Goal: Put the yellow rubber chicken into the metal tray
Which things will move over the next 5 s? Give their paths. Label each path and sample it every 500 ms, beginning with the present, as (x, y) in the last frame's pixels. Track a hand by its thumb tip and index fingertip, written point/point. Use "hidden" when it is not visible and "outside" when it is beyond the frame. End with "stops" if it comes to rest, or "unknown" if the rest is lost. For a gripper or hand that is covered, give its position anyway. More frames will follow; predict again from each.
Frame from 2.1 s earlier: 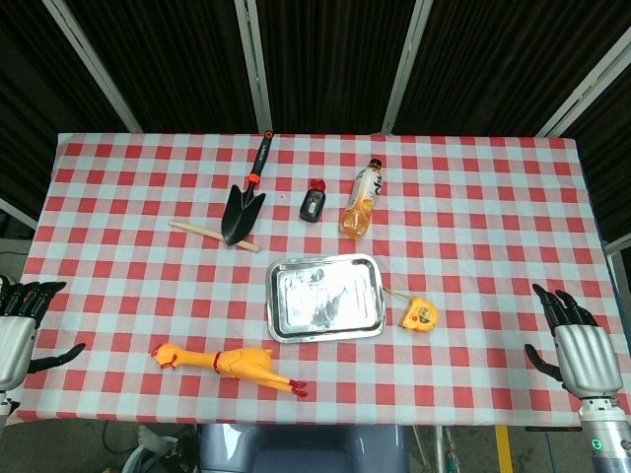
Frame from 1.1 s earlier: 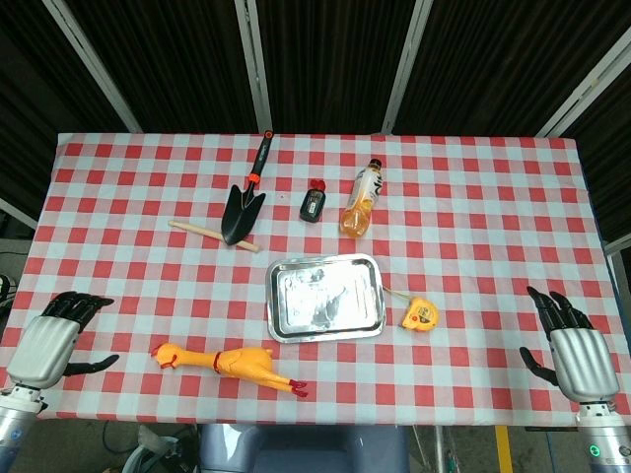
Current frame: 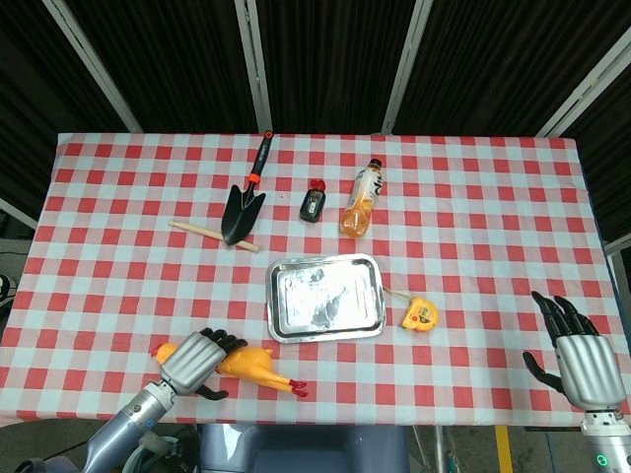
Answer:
yellow rubber chicken: (233, 365) (233, 365) (234, 363) (226, 356) (225, 335) (232, 308) (274, 303) (307, 313) (323, 319) (333, 320) (334, 320)
left robot hand: (228, 394)/(247, 343) (231, 386)/(246, 339) (234, 379)/(243, 343) (229, 368)/(237, 338) (229, 348)/(239, 318) (237, 322)/(247, 290) (279, 317)/(292, 284) (313, 327)/(329, 293) (328, 333)/(346, 298) (337, 337)/(356, 303) (337, 338)/(356, 305)
right robot hand: (525, 353)/(532, 292) (528, 355)/(537, 294) (527, 355)/(537, 294) (520, 356)/(529, 292) (487, 360)/(490, 290) (439, 367)/(434, 288) (402, 371)/(394, 290) (381, 368)/(373, 288) (369, 365)/(362, 288) (365, 352)/(360, 288) (365, 342)/(362, 294)

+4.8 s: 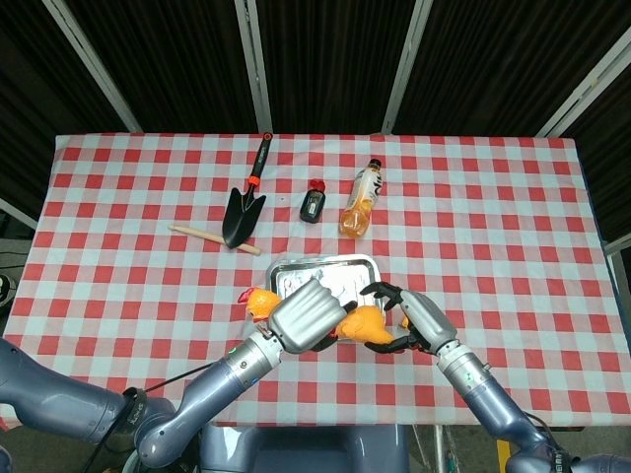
yellow rubber chicken: (334, 319) (334, 320) (334, 319) (336, 318) (337, 311) (339, 307) (343, 311) stops
left robot hand: (337, 337)/(356, 305) (338, 340)/(356, 307) (338, 340)/(355, 306) (339, 337)/(356, 303) (340, 327)/(356, 294) (342, 321)/(358, 288) (347, 326)/(363, 292) (349, 328)/(364, 295) stops
right robot hand: (365, 344)/(361, 293) (366, 339)/(364, 297) (371, 334)/(374, 299) (374, 335)/(380, 302) (388, 332)/(378, 289) (388, 344)/(381, 283) (381, 345)/(377, 280) (379, 340)/(375, 291) (379, 335)/(376, 296) stops

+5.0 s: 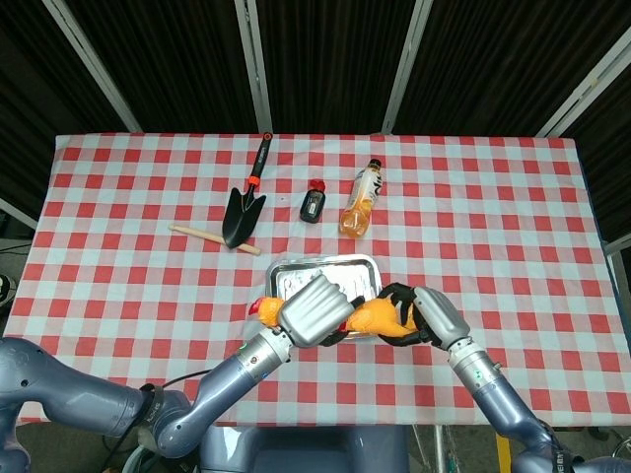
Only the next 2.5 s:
yellow rubber chicken: (344, 315) (335, 316) (314, 315) (293, 294) (296, 300) (296, 299)
left robot hand: (348, 332)/(364, 299) (339, 331)/(355, 297) (319, 330)/(331, 296) (295, 307)/(300, 277) (299, 314)/(304, 284) (301, 323)/(316, 268)
right robot hand: (379, 334)/(379, 297) (386, 349)/(382, 273) (419, 337)/(420, 259) (440, 321)/(453, 243) (445, 318)/(460, 241) (447, 319)/(463, 242)

